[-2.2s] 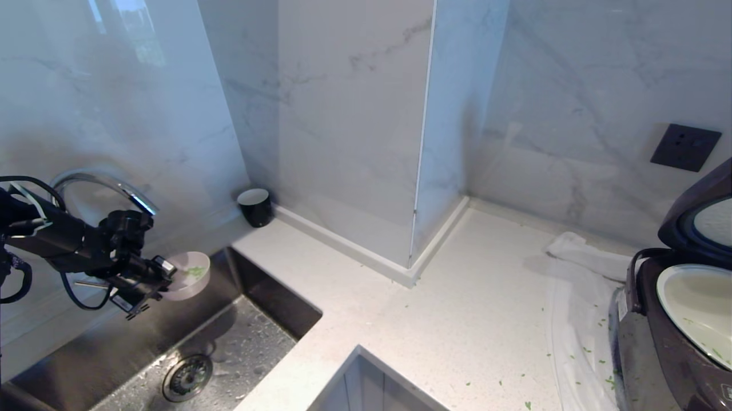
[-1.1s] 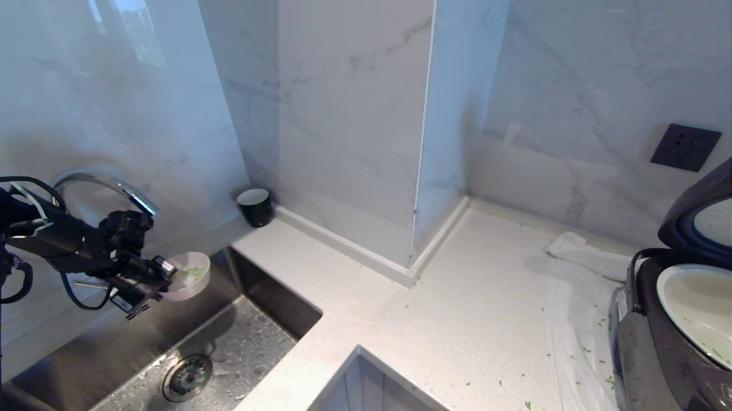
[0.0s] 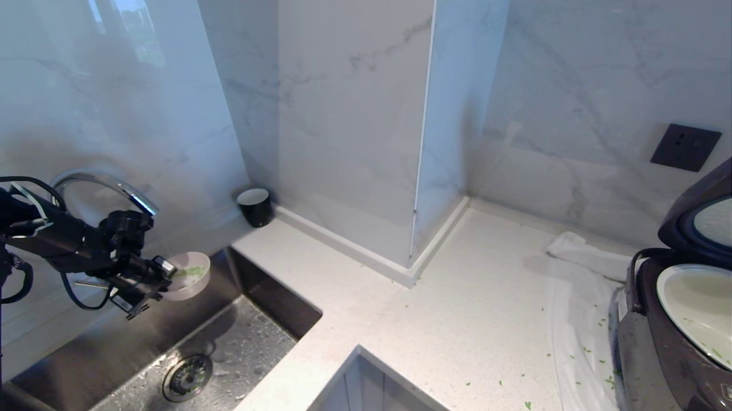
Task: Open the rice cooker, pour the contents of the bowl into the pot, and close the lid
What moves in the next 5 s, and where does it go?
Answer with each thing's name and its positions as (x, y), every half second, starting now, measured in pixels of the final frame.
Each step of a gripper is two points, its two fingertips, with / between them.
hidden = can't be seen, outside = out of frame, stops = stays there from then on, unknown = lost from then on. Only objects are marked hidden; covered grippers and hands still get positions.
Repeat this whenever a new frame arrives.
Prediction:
pink bowl with chopped greens: (183, 275) (183, 271) (182, 267) (181, 263) (180, 257) (178, 255) (176, 253) (175, 252) (175, 256) stops
robot's left gripper: (162, 295)/(164, 293) (162, 294)/(164, 292) (162, 288)/(164, 286) (161, 281)/(162, 280) (160, 277)/(161, 275) (158, 275)/(160, 273) (156, 270)/(158, 268) (156, 271)/(158, 269) (154, 279)/(156, 277) stops

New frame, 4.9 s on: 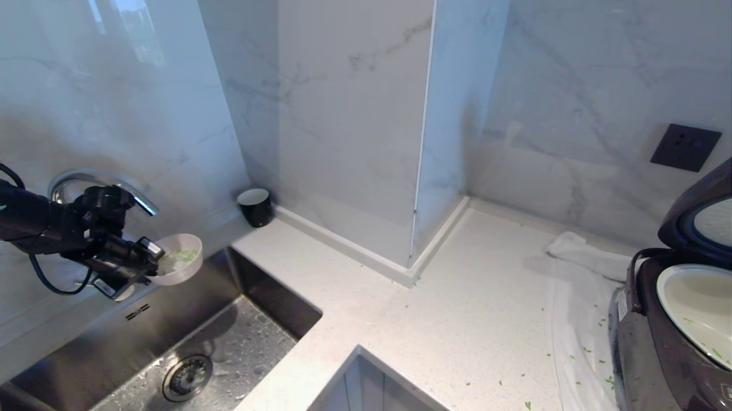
pink bowl with chopped greens: (175, 259) (179, 263) (175, 267) (175, 266) (177, 267) (172, 271) (176, 275) (190, 282) (223, 286) (287, 298) (346, 306)
robot's left gripper: (152, 278)/(154, 277) (155, 282)/(157, 281) (149, 287)/(151, 285) (151, 285)/(153, 283) (152, 287)/(154, 285) (152, 291)/(154, 289) (153, 292)/(155, 290) (165, 302)/(167, 300) (191, 305)/(193, 303) (262, 312)/(264, 311) (318, 312)/(321, 311)

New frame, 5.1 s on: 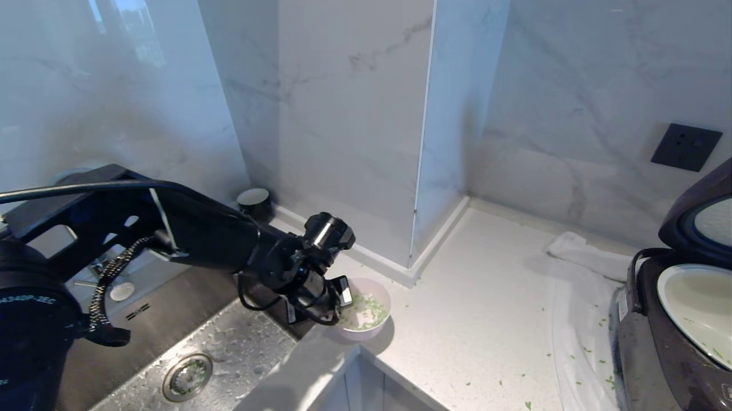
pink bowl with chopped greens: (360, 308) (384, 319) (396, 324) stops
robot's left gripper: (332, 312)/(334, 311) (361, 319)/(364, 319) (368, 319)/(379, 317) (354, 308)/(388, 301) (298, 303)/(345, 285) (196, 328)/(251, 298) (93, 335)/(154, 297) (82, 316)/(109, 298) (99, 297)/(101, 295) (93, 289)/(94, 288) (87, 288)/(89, 287)

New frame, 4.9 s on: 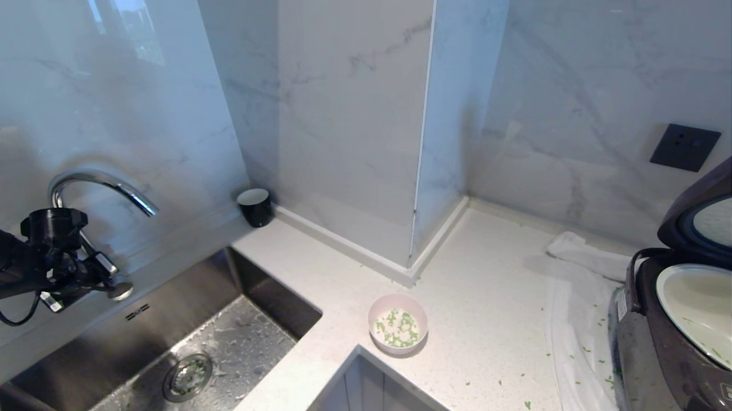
robot's left gripper: (87, 288)/(89, 287) (91, 297)/(93, 295) (141, 313)/(143, 312) (174, 296)/(176, 295) (167, 274)/(169, 274) (90, 273)/(93, 272) (53, 325)/(56, 325) (24, 393)/(27, 393) outside outside outside

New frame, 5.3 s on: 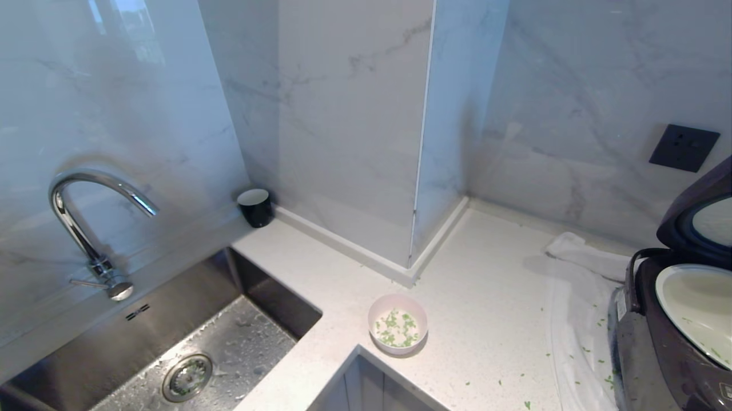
pink bowl with chopped greens: (398, 324) (398, 324) (388, 321) (372, 316) (357, 312) (233, 350) (124, 384) (110, 397) (99, 406) hidden hidden
chrome faucet lever: (89, 282) (89, 282) (75, 286) (54, 291) (33, 297) hidden hidden hidden hidden hidden hidden

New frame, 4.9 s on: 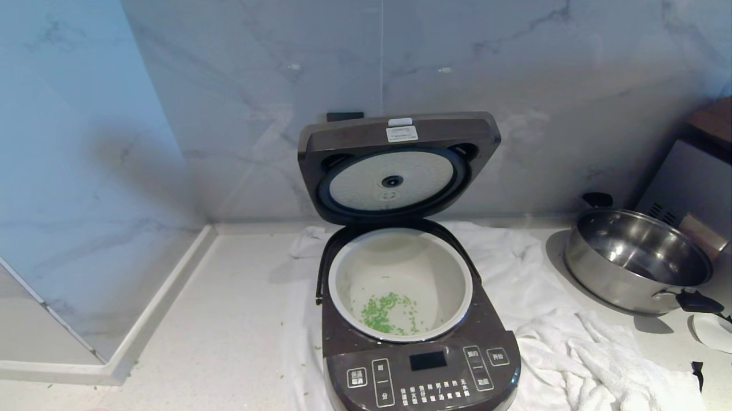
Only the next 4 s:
pink bowl with chopped greens: hidden hidden (97, 410) (97, 410) (97, 410) (97, 410) (97, 410) (85, 408) (78, 408)
robot's left gripper: outside (31, 397)/(34, 397) outside outside outside outside outside outside outside

